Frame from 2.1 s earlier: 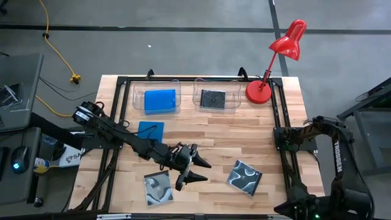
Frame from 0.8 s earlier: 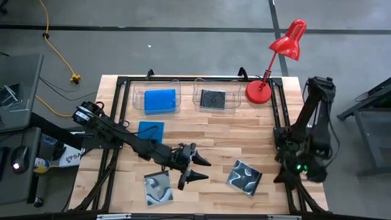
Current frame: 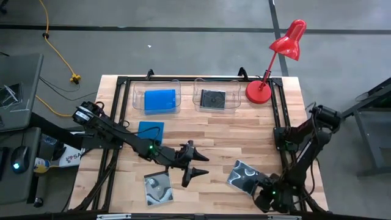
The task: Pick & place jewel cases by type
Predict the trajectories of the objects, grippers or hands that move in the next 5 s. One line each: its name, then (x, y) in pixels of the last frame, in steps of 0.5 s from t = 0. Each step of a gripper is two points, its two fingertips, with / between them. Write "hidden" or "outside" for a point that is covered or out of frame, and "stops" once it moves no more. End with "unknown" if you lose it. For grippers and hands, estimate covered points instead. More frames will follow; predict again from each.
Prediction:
black CD jewel case: (244, 178) (244, 178) (244, 178) (242, 176) (238, 172) (234, 168) (232, 166) stops
robot's left gripper: (209, 161)/(209, 173) (209, 162)/(209, 173) (209, 162)/(209, 173) (209, 163)/(208, 175) (209, 165)/(208, 177) (209, 165)/(208, 177) (208, 165)/(207, 177) (208, 165)/(207, 177) (206, 159)/(206, 169) (205, 150)/(205, 158) (202, 149)/(202, 157)
robot's right gripper: (260, 198)/(260, 198) (258, 196)/(258, 196) (262, 195)/(262, 195) (257, 190)/(257, 190) (247, 183)/(247, 183) (234, 174)/(234, 174) (226, 170)/(226, 170) (224, 174)/(224, 174) (229, 178)/(229, 178) (232, 178)/(232, 178) (247, 174)/(247, 174)

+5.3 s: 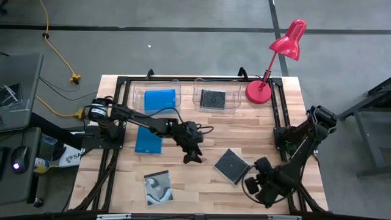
robot's left gripper: (201, 156)/(201, 163) (203, 158)/(202, 165) (203, 158)/(203, 165) (203, 158)/(202, 165) (203, 158)/(202, 165) (203, 156)/(202, 162) (202, 158)/(199, 164) (201, 160)/(198, 166) (200, 161)/(196, 167) (198, 163)/(195, 168) (203, 163)/(199, 169)
robot's right gripper: (260, 178)/(260, 178) (262, 176)/(262, 176) (268, 162)/(268, 162) (259, 170)/(259, 170) (255, 168)/(255, 168) (252, 172)/(252, 172) (261, 167)/(261, 167) (266, 156)/(266, 156) (245, 167)/(245, 167) (248, 172)/(248, 172) (249, 172)/(250, 172)

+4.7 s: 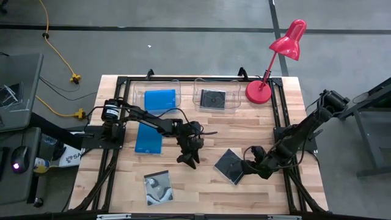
black CD jewel case: (232, 166) (232, 166) (232, 166) (230, 166) (229, 166) (228, 165) (228, 165) (227, 165) (225, 166) stops
robot's left gripper: (199, 164)/(195, 169) (205, 162)/(201, 168) (209, 161)/(208, 166) (211, 156)/(213, 161) (210, 157)/(212, 163) (209, 159)/(211, 164) (208, 161)/(209, 167) (208, 160)/(209, 167) (207, 162)/(208, 169) stops
robot's right gripper: (249, 173)/(249, 173) (250, 172)/(253, 171) (250, 169)/(256, 168) (249, 171)/(255, 170) (244, 164)/(249, 164) (238, 160)/(244, 160) (243, 166)/(248, 166) (239, 168)/(245, 168) (234, 166)/(240, 166) (232, 163)/(238, 164) (230, 160)/(235, 160)

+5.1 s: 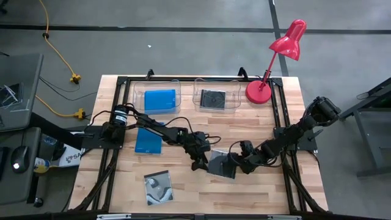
black CD jewel case: (222, 164) (221, 168) (220, 172) (218, 175) (217, 177) (215, 177) (214, 174) (216, 172) (217, 172) (215, 175) (219, 176)
robot's right gripper: (229, 160)/(234, 160) (225, 158)/(230, 158) (227, 169)/(232, 168) (226, 172)/(231, 171) (225, 177)/(229, 176) (223, 176)/(226, 175) (220, 171)/(222, 170) (216, 163)/(219, 162) (215, 165)/(218, 163) (217, 168)/(219, 167) (219, 168)/(222, 167)

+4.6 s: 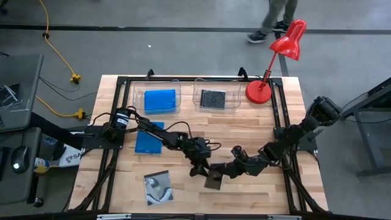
black CD jewel case: (215, 176) (220, 176) (222, 175) (222, 174) (222, 174) (220, 172) (218, 169) (212, 164) (206, 158) (209, 150) (214, 140)
robot's left gripper: (207, 171)/(206, 178) (206, 170)/(206, 177) (207, 169)/(206, 176) (207, 168)/(206, 175) (211, 152)/(209, 160) (208, 128)/(204, 138) (184, 110)/(181, 122) (152, 95)/(152, 107) (150, 99)/(151, 110) (157, 102)/(157, 113) (162, 105)/(162, 115)
robot's right gripper: (218, 169)/(220, 168) (220, 168)/(223, 167) (221, 167)/(224, 166) (222, 167)/(223, 167) (222, 165)/(222, 165) (221, 162)/(221, 162) (219, 159)/(219, 159) (216, 156)/(216, 156) (210, 149)/(210, 149) (214, 144)/(214, 144) (223, 133)/(223, 133)

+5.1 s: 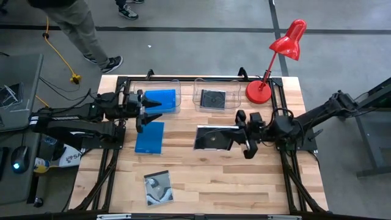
black CD jewel case: (215, 137) (213, 125) (212, 113) (208, 102) (206, 94) (214, 87) (216, 88) (213, 92) (212, 94) (211, 94) (208, 96)
robot's right gripper: (222, 131)/(222, 131) (216, 116)/(216, 116) (216, 107)/(216, 106) (208, 98)/(209, 97) (206, 87)/(206, 87) (215, 79)/(215, 79) (217, 80)/(217, 80) (215, 83)/(215, 83) (213, 87)/(213, 87) (212, 85)/(212, 85) (209, 89)/(209, 89)

